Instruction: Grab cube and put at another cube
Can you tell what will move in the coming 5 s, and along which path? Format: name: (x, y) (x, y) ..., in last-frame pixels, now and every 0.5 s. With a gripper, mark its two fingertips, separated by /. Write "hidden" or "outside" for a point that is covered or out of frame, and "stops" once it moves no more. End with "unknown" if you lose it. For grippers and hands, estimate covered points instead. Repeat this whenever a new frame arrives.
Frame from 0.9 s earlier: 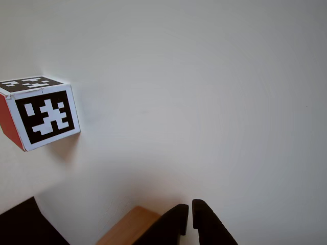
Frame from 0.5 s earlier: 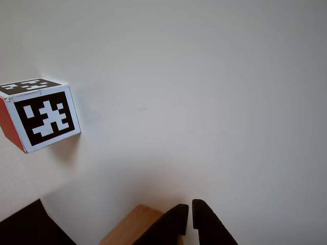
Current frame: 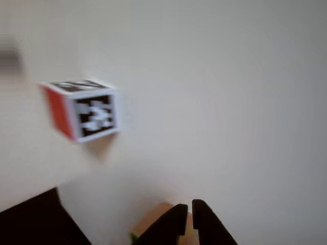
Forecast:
wooden cube with green face: (165, 235) (193, 195) (168, 185) (143, 175) (130, 189) (127, 194) (138, 195) stops
black two-finger gripper: (184, 205)/(196, 200) (119, 197)/(197, 199) (102, 198)/(197, 198) (85, 199)/(198, 197) (68, 202)/(198, 197) (70, 202)/(198, 197) (81, 200)/(198, 197) stops

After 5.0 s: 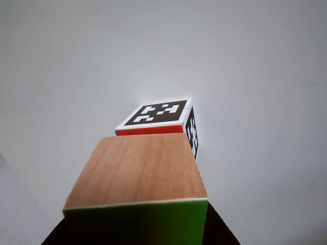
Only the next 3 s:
wooden cube with green face: (138, 195) (139, 188) (141, 180) (146, 127) (129, 72) (68, 113) (8, 155)
black two-finger gripper: (82, 200)/(198, 197) (73, 201)/(198, 197) (64, 203)/(197, 197) (57, 204)/(197, 197) (76, 204)/(197, 197) (130, 205)/(197, 199) (183, 205)/(196, 200)

